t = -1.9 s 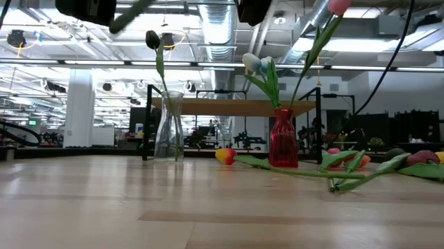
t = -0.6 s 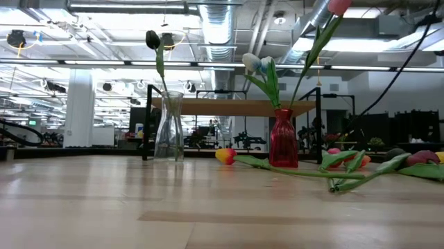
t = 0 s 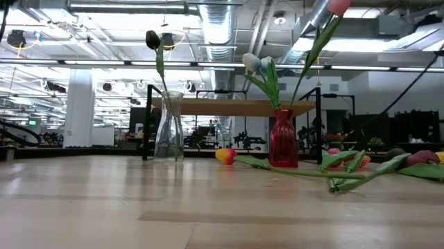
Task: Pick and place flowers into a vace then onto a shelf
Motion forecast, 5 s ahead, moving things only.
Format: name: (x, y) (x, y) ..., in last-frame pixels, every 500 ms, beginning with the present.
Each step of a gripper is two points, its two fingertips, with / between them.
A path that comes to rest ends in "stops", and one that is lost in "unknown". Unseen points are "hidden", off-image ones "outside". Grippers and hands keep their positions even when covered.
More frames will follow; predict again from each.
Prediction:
purple flower bunch: hidden hidden hidden hidden (302, 14) (293, 17) (293, 17) (293, 19) (293, 23) (291, 28) (288, 31)
robot's right gripper: outside outside outside outside (296, 9)/(296, 9) (285, 19)/(285, 19) (284, 12)/(284, 12) (287, 19)/(287, 19) (285, 24)/(285, 24) (282, 31)/(282, 31) (279, 38)/(278, 38)

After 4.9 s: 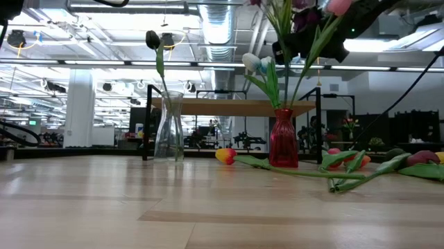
purple flower bunch: (289, 31) (288, 33) (287, 36) (285, 47) (288, 50) (290, 52) stops
robot's right gripper: (279, 38)/(278, 39) (279, 38)/(278, 38) (281, 37)/(277, 39) (281, 38)/(271, 46) (294, 43)/(280, 57) (295, 58)/(285, 72) (310, 49)/(300, 64) (316, 32)/(308, 48) (331, 5)/(329, 26) outside outside/(373, 14)

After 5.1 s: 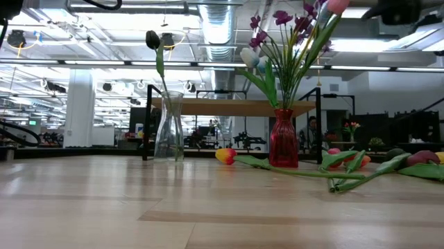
yellow tulip: (441, 158) (441, 158) (441, 158) (441, 158) (441, 158) (441, 158) (420, 163) (412, 158) (416, 143) hidden hidden
dark red tulip: (425, 166) (425, 166) (425, 166) (425, 166) (425, 166) (425, 166) (399, 169) (391, 170) stops
black tulip: (383, 166) (383, 166) (383, 166) (383, 166) (383, 166) (383, 166) (361, 176) (346, 176) stops
bright pink tulip: (333, 164) (333, 164) (333, 164) (333, 164) (333, 164) (333, 164) (326, 163) (310, 165) stops
orange tulip: (354, 166) (354, 166) (354, 166) (354, 166) (354, 166) (354, 166) (337, 165) (324, 166) stops
robot's right gripper: outside/(363, 18) (403, 5)/(409, 36) outside outside outside outside outside outside outside outside outside

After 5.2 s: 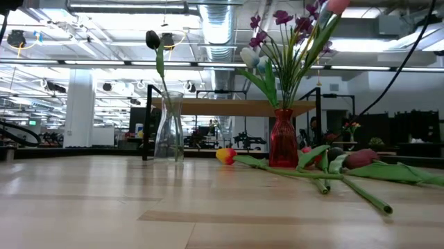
yellow tulip: hidden (221, 11) (210, 12) (200, 13) (194, 13) (192, 12) (187, 12) (179, 17) (170, 21) (157, 28) (157, 36)
robot's left gripper: outside outside outside outside outside outside outside outside outside outside (158, 8)/(158, 8)

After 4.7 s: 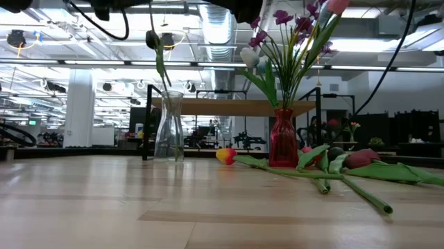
yellow tulip: (155, 33) (159, 38) (183, 63) (196, 76) stops
dark red tulip: (391, 170) (391, 170) (391, 170) (391, 170) (391, 170) (391, 170) (391, 170) (391, 170) (388, 170) (389, 170) (395, 152)
black tulip: (345, 176) (345, 176) (345, 176) (345, 176) (345, 176) (345, 176) (345, 176) (345, 176) (344, 176) (332, 176) (295, 172)
bright pink tulip: (310, 165) (310, 165) (310, 165) (310, 165) (310, 165) (310, 165) (310, 165) (310, 165) (310, 165) (306, 165) (291, 164)
orange tulip: (324, 166) (324, 166) (324, 166) (324, 166) (324, 166) (324, 166) (324, 166) (324, 166) (324, 166) (320, 166) (303, 167)
yellow and red tulip: (264, 165) (264, 165) (264, 165) (264, 165) (264, 165) (264, 165) (264, 165) (264, 165) (264, 165) (260, 165) (242, 163)
robot's left gripper: outside (161, 15)/(161, 15) (161, 19)/(163, 15) (159, 9)/outside outside stops
robot's right gripper: outside outside outside outside (205, 6)/(215, 53) (247, 67)/(271, 95) (324, 111)/(358, 126) (379, 149)/(423, 150) (392, 200)/(429, 193) (435, 200)/(437, 199) outside

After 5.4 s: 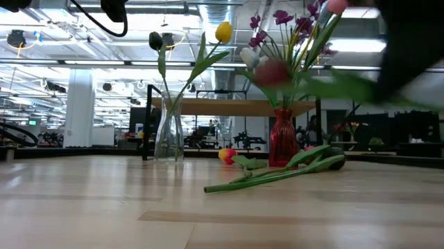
dark red tulip: (340, 87) (281, 31) (208, 21) (195, 25) (205, 25) (206, 28) (206, 28) (205, 28) (190, 27) (175, 26) (165, 28)
robot's right gripper: (374, 104)/(374, 104) outside outside outside outside outside outside outside outside outside outside

